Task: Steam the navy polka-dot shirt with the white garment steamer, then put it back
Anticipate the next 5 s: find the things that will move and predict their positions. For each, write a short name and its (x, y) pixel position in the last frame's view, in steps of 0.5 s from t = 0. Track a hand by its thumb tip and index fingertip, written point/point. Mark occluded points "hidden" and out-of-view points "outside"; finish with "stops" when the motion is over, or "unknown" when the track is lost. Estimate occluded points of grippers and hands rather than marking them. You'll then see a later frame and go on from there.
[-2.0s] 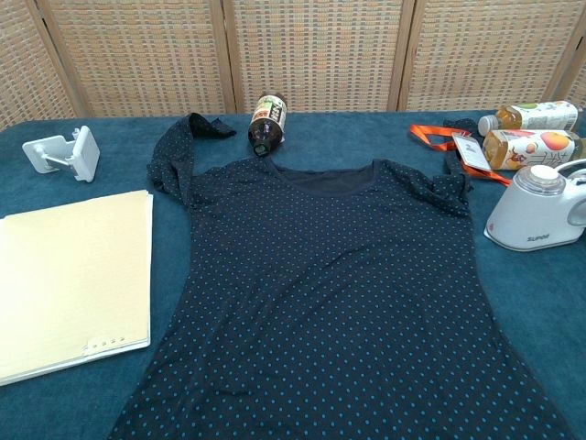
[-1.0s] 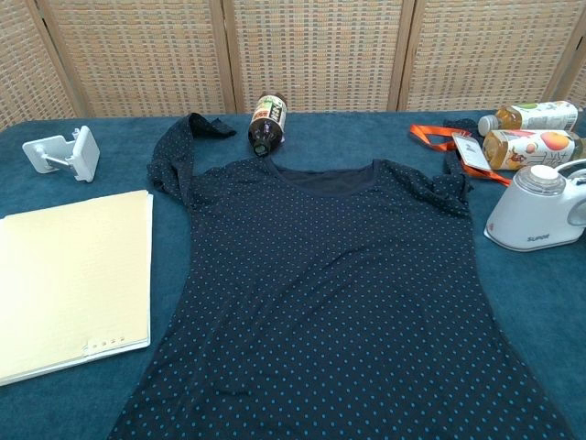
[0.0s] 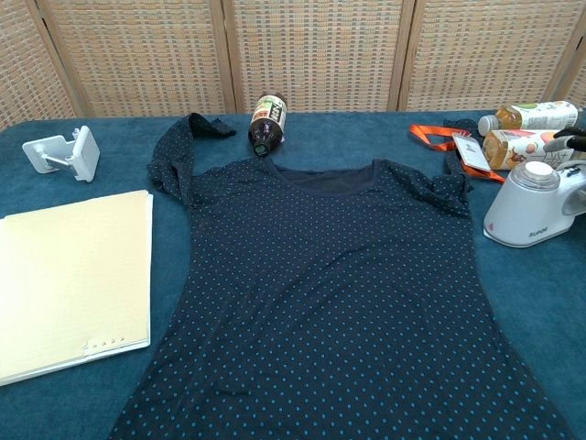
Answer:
white garment steamer: (538, 203) (536, 202) (533, 199) (524, 193) (518, 187) (513, 177) (508, 143) (455, 97) (349, 146) (287, 231) (295, 273)
five-fingered robot hand: (580, 198)/(545, 148) (580, 194)/(531, 144) (580, 195)/(520, 139) (567, 193)/(505, 141) (556, 188)/(504, 145) (552, 179)/(521, 145) (548, 142)/(520, 112) (499, 98)/(469, 60) (391, 140)/(355, 104) (327, 217)/(286, 185) (337, 257)/(293, 227)

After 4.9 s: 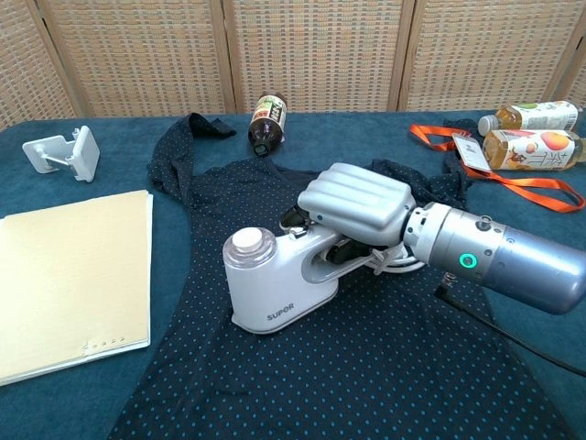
white garment steamer: (287, 274) (327, 269) (396, 244) (415, 242) (371, 299) (342, 364) (348, 355) (373, 269) (383, 205) (372, 190) (362, 203)
five-fingered robot hand: (329, 257)/(285, 227) (369, 257)/(327, 224) (436, 236)/(396, 203) (455, 238)/(416, 204) (416, 282)/(369, 249) (394, 329)/(335, 296) (396, 320)/(339, 289) (410, 245)/(366, 212) (412, 191)/(380, 157) (399, 182)/(373, 148) (393, 199)/(365, 166)

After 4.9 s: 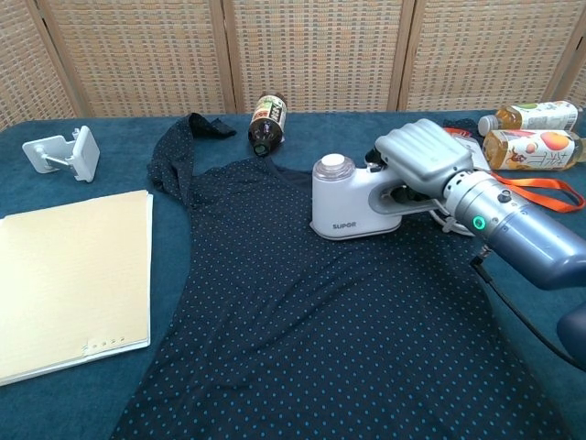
white garment steamer: (364, 197) (351, 226) (336, 263) (326, 302) (343, 301) (367, 274) (362, 303) (357, 356) (381, 330) (409, 246) (486, 119)
five-fingered robot hand: (395, 193)/(368, 160) (386, 223)/(353, 189) (377, 256)/(336, 221) (373, 289)/(324, 253) (388, 288)/(340, 253) (409, 267)/(369, 232) (409, 296)/(365, 258) (411, 339)/(357, 301) (430, 312)/(383, 275) (453, 239)/(414, 202) (530, 127)/(501, 84)

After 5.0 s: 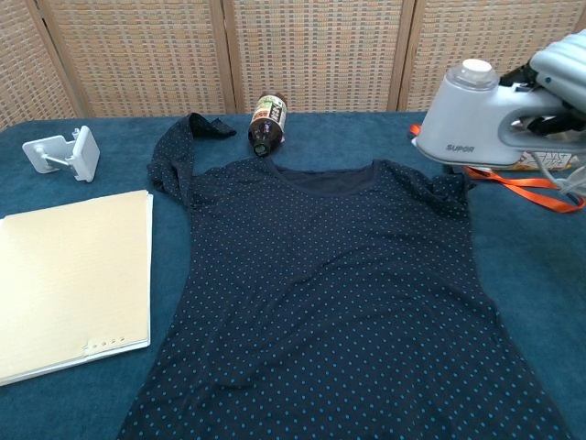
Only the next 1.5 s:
white garment steamer: (486, 119) (561, 145) (564, 177) (564, 177)
five-fingered robot hand: (530, 127)/(501, 84) (584, 151)/(578, 113) (584, 174)/(564, 111) (584, 168)/(554, 110)

